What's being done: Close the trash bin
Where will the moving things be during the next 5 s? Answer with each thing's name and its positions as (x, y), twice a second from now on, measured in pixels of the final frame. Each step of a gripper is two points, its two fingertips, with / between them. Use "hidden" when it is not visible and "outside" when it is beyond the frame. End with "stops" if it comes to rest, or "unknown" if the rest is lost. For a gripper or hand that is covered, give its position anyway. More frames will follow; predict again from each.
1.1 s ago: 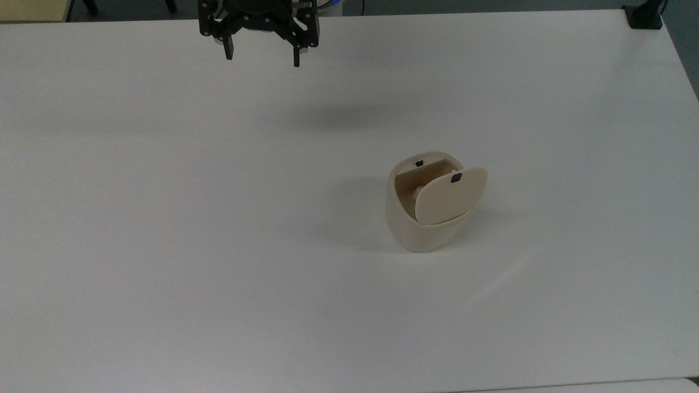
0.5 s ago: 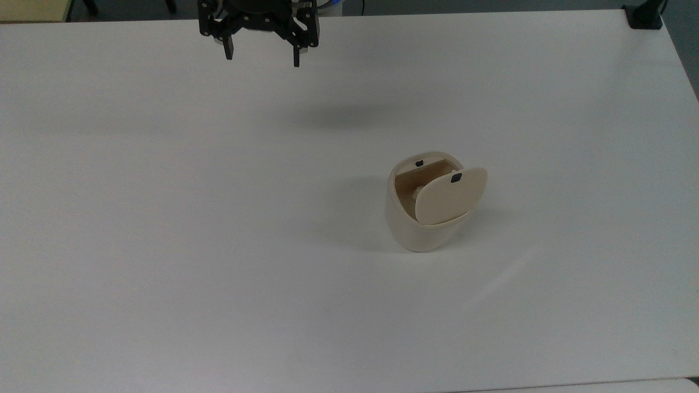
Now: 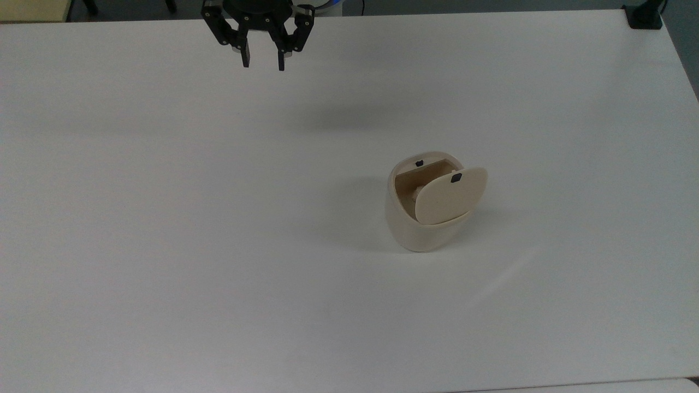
beige trash bin lid: (450, 196) (450, 196) (450, 196) (450, 196) (450, 196) (448, 194) (440, 189) (435, 188) stops
gripper: (247, 64)/(283, 68) (272, 77)/(273, 77) (346, 125)/(347, 125) (434, 172)/(435, 171) (455, 190)/(455, 190) (448, 191)/(448, 191) (432, 180)/(432, 180) (422, 182)/(422, 182) (420, 184)/(421, 184) (422, 185)/(422, 184) (368, 128)/(368, 128)

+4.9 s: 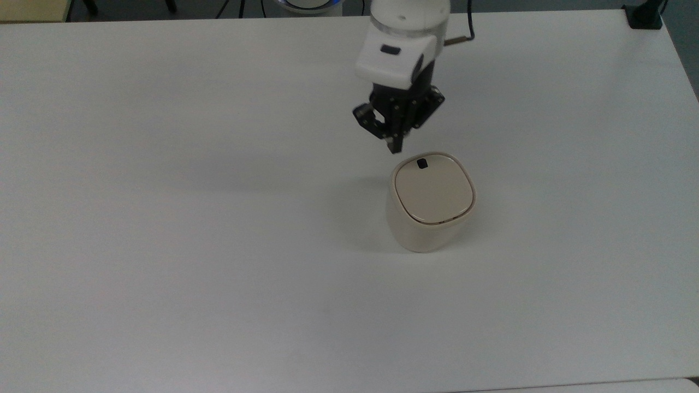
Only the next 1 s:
gripper: (393, 151)/(394, 151) (287, 62)/(289, 62) (247, 47)/(285, 47)

